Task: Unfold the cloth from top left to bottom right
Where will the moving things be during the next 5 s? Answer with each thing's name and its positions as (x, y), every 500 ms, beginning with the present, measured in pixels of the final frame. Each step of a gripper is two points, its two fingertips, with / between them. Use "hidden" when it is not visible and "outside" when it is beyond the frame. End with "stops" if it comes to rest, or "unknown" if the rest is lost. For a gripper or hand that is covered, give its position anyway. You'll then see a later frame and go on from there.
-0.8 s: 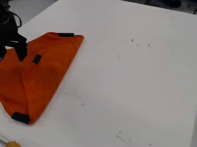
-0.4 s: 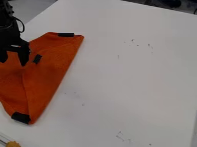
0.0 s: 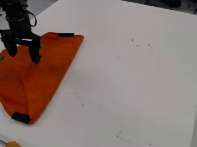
orange cloth: (33, 71) (33, 71) (33, 71) (33, 71) (34, 71) (35, 72) (36, 72) (43, 74) (49, 77) (57, 80) (66, 82)
black robot gripper: (13, 56)/(34, 61) (21, 57)/(41, 61) (29, 61)/(44, 64) (35, 64)/(42, 65) (42, 61)/(45, 62) (57, 57)/(59, 58) (72, 56)/(75, 56) (84, 64)/(89, 65) (95, 72)/(102, 73) (107, 79)/(118, 81) (118, 79)/(142, 84)

